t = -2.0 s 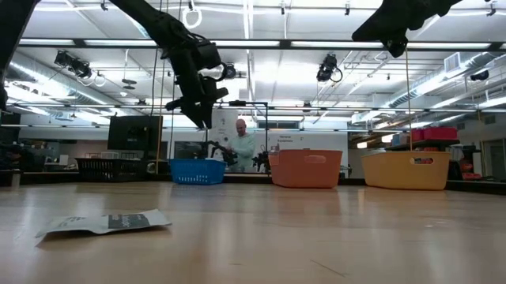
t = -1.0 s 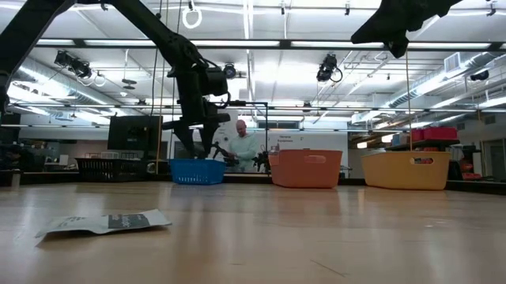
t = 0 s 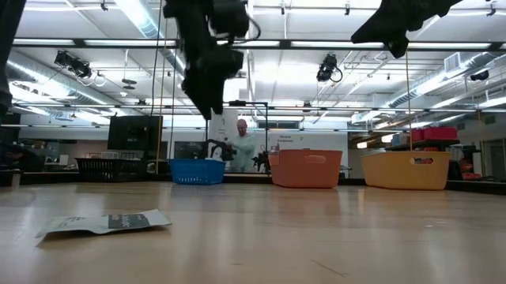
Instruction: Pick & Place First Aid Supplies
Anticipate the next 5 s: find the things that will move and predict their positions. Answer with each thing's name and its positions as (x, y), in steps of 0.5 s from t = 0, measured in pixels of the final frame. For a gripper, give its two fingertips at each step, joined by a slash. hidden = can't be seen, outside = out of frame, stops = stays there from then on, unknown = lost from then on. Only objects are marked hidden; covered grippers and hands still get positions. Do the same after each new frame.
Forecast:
flat white and black first aid packet: (104, 223) (104, 223) (104, 223) (104, 223) (101, 224) (93, 225) (84, 227) (98, 225) (136, 217) (138, 214) (139, 181)
robot's left gripper: (208, 120)/(219, 115) (196, 89)/(194, 71) (177, 54)/(151, 24) (184, 91)/(136, 80) (189, 153)/(114, 147) (191, 189)/(119, 190) (171, 199)/(81, 217) (152, 229)/(64, 245) (152, 228)/(126, 232) (154, 212)/(139, 213) (149, 183)/(136, 182)
robot's right gripper: (352, 40)/(352, 41) (352, 39)/(352, 40) (349, 48)/(349, 48) (340, 63)/(340, 63) (339, 64)/(339, 65) (341, 61)/(341, 61) (337, 58)/(337, 58) (334, 56)/(334, 57) (334, 57)/(334, 57) (332, 53)/(332, 53) (331, 49)/(331, 50)

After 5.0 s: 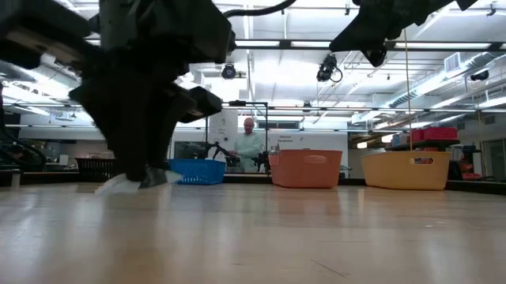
flat white and black first aid packet: (139, 181) (205, 118) (227, 93) (248, 69) (265, 70) (279, 90) (288, 112) (293, 127) hidden hidden hidden
robot's left gripper: (149, 183)/(136, 182) (208, 122)/(203, 121) (230, 93)/(230, 91) (250, 67)/(251, 65) (269, 54)/(271, 52) (276, 89)/(279, 88) (286, 111)/(289, 110) (289, 127)/(293, 125) (286, 130)/(298, 118) (287, 84)/(291, 73) (282, 41)/(282, 41)
robot's right gripper: (331, 49)/(331, 50) (341, 30)/(340, 30) (352, 43)/(352, 44) (368, 38)/(368, 38) (369, 42)/(369, 42) (369, 41)/(369, 42) (365, 42)/(366, 43) (358, 47)/(358, 48) (355, 50)/(355, 51) (352, 55)/(352, 56) (347, 62)/(348, 62)

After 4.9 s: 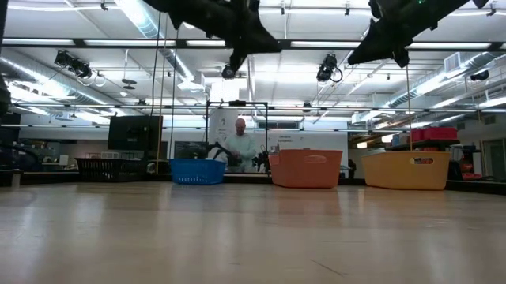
robot's left gripper: (282, 50)/(282, 48) (258, 13)/(258, 13) (195, 7)/(195, 7) (154, 14)/(154, 14) (153, 17)/(153, 17) (152, 16)/(152, 16) (146, 4)/(146, 4) outside (114, 9)/(114, 9) (110, 18)/(110, 18) (107, 20)/(107, 20)
robot's right gripper: (348, 62)/(348, 63) (346, 60)/(346, 60) (346, 58)/(346, 59) (343, 51)/(343, 52) (343, 51)/(343, 52) (338, 43)/(338, 44) (334, 34)/(334, 35) stops

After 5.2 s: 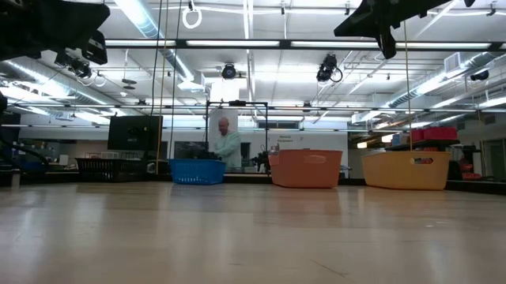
robot's left gripper: (108, 12)/(108, 12) (117, 19)/(115, 18) (117, 20)/(115, 18) (117, 24)/(115, 22) (122, 29)/(120, 28) (124, 55)/(123, 54) (123, 65)/(121, 64) (124, 59)/(122, 58) stops
robot's right gripper: (334, 33)/(334, 35) (334, 33)/(334, 35) (334, 33)/(334, 35) (334, 33)/(334, 35) (334, 33)/(334, 34) (334, 33)/(334, 34) (334, 33)/(334, 34) (334, 33)/(334, 34) (334, 33)/(334, 34) (336, 18)/(336, 19) outside

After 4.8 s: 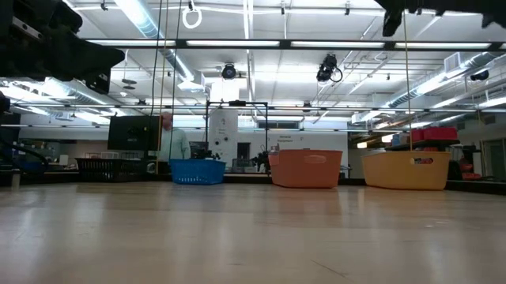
robot's right gripper: outside outside (403, 5)/(402, 6) (397, 33)/(396, 34) (397, 59)/(396, 60) (400, 74)/(399, 75) (404, 69)/(403, 70) stops

